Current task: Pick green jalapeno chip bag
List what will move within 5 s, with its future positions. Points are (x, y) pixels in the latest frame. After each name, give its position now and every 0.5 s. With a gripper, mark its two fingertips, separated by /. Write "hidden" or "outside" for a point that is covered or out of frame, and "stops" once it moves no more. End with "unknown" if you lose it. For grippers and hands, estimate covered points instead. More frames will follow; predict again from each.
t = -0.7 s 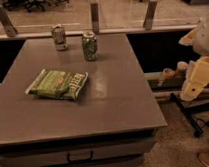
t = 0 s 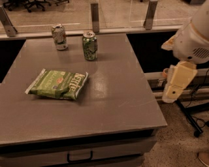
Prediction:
robot gripper: (167, 101)/(162, 48) (148, 101)/(146, 52) (128, 102)/(130, 57) (112, 100)/(117, 59) (94, 98)/(101, 59) (73, 98)/(82, 61) (61, 98)/(69, 63) (60, 96)/(64, 76) (59, 93)/(61, 83) (58, 90)/(60, 85) (58, 90)/(60, 85)

